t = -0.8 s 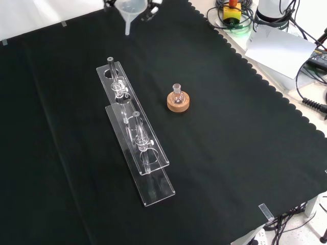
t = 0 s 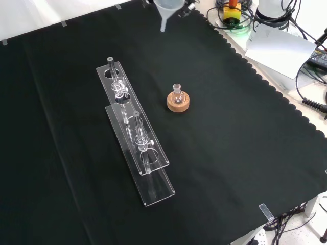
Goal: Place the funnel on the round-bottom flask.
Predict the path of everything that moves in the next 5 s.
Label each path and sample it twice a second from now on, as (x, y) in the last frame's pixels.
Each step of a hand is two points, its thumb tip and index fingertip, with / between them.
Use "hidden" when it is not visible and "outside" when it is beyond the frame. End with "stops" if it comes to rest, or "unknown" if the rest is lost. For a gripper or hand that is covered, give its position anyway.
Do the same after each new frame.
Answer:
translucent plastic funnel: (168, 6) (189, 28) (199, 43) (194, 49) (188, 55) (182, 60) (178, 61) (176, 63) (177, 64) stops
white five-fingered robot hand: (181, 14)/(150, 3) (202, 35)/(172, 28) (212, 50)/(183, 46) (206, 56)/(177, 52) (201, 62)/(172, 58) (195, 66)/(166, 63) (190, 66)/(161, 64) (188, 68)/(160, 66) (190, 70)/(161, 67) (191, 71)/(163, 69) (191, 71)/(163, 69)

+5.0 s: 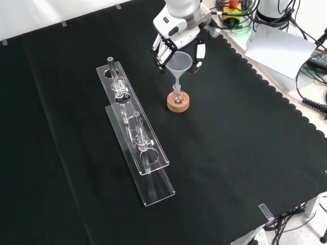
translucent plastic funnel: (179, 65) (178, 63) (178, 65) (178, 68) (179, 72) (179, 73) (178, 73) (178, 74) (177, 75) stops
white five-fingered robot hand: (191, 71)/(163, 69) (191, 69)/(162, 67) (191, 71)/(162, 69) (191, 75)/(162, 72) (192, 78)/(163, 77) (191, 79)/(163, 78) (191, 78)/(162, 78) (191, 78)/(161, 78) (192, 76)/(160, 76) (194, 73)/(159, 73) (195, 71)/(158, 70)

